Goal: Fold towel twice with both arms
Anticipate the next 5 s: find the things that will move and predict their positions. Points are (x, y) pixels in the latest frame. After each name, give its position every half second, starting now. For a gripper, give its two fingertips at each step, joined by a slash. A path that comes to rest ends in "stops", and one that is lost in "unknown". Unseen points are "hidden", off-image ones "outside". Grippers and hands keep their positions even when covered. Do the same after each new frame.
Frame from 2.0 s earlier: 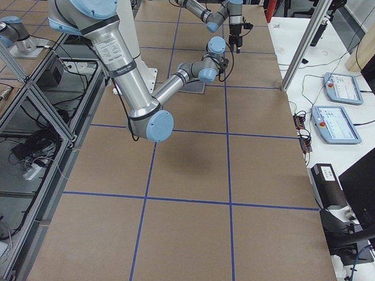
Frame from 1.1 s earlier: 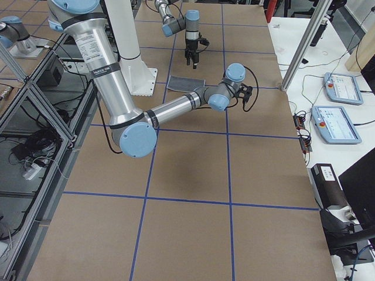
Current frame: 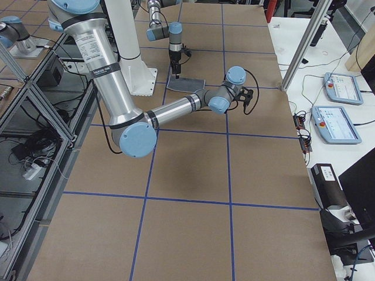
grey and pink towel: (186, 84) (186, 84) (186, 84) (186, 84) (186, 84) (185, 84) (185, 83) (185, 83) (188, 84) (195, 85) (198, 85)
robot's left gripper: (174, 71)/(178, 76) (173, 73)/(176, 77) (173, 73)/(176, 77) (173, 74)/(175, 77) (173, 74)/(175, 77) (174, 74)/(174, 75) (173, 73)/(173, 73) (175, 72)/(175, 72) (182, 75)/(182, 75) (196, 76)/(196, 76) (203, 75)/(203, 75)

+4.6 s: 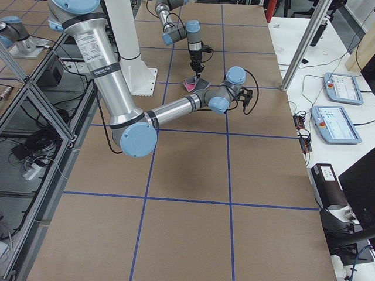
grey and pink towel: (196, 85) (199, 85) (201, 85) (202, 85) (204, 85) (206, 86) (208, 86) stops
robot's left gripper: (198, 75)/(198, 75) (203, 76)/(203, 76) (206, 78)/(206, 78) (208, 77)/(208, 77) (211, 78)/(211, 78) (214, 79)/(214, 79) (218, 83)/(218, 83) (218, 81)/(225, 80) (227, 72)/(239, 69) (233, 62)/(245, 60) (234, 50)/(245, 49)
robot's right gripper: (230, 95)/(224, 109) (230, 94)/(225, 108) (230, 94)/(225, 108) (230, 95)/(225, 108) (230, 96)/(224, 109) (230, 96)/(224, 110) (230, 97)/(224, 110) (230, 97)/(224, 110) (229, 94)/(224, 107) (222, 85)/(216, 98) (212, 71)/(205, 83)

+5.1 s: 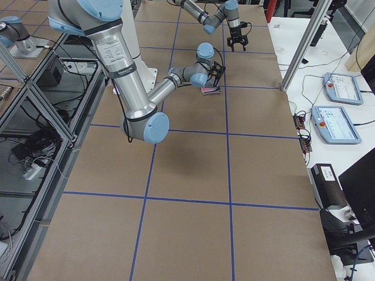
robot's right gripper: (211, 70)/(204, 82) (209, 71)/(203, 81) (207, 75)/(201, 85) (207, 77)/(202, 85) (206, 79)/(202, 86) stops

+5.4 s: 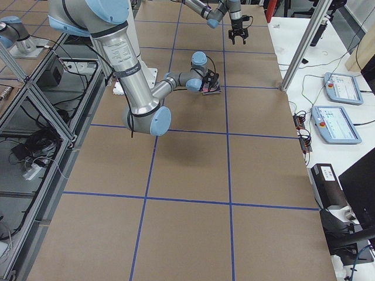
robot's left gripper: (234, 41)/(244, 41) (234, 41)/(244, 41) (235, 41)/(244, 40) (235, 40)/(245, 40) (235, 40)/(245, 40) (235, 40)/(245, 40) (235, 40)/(245, 40) (237, 38)/(247, 37) (241, 23)/(247, 24) (242, 7)/(243, 11) outside
robot's right gripper: (206, 81)/(202, 88) (205, 81)/(201, 88) (205, 82)/(201, 87) (204, 84)/(204, 84) (205, 82)/(205, 82) (205, 88)/(205, 88) (207, 90)/(207, 90) (220, 85)/(216, 94) (232, 99)/(227, 113) (241, 136)/(239, 152) (228, 172)/(226, 191)

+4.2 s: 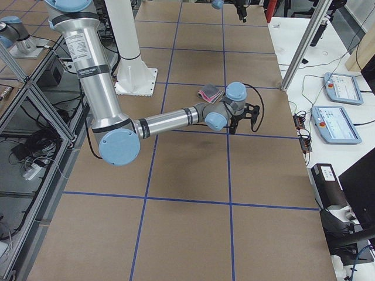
robot's left gripper: (241, 18)/(245, 20) outside/(243, 4) outside outside outside outside stops
robot's right gripper: (237, 112)/(232, 127) (240, 151)/(238, 168) (222, 180)/(220, 200) (215, 179)/(210, 199) (201, 169)/(195, 189) (196, 171)/(190, 192) (194, 175)/(188, 196) stops

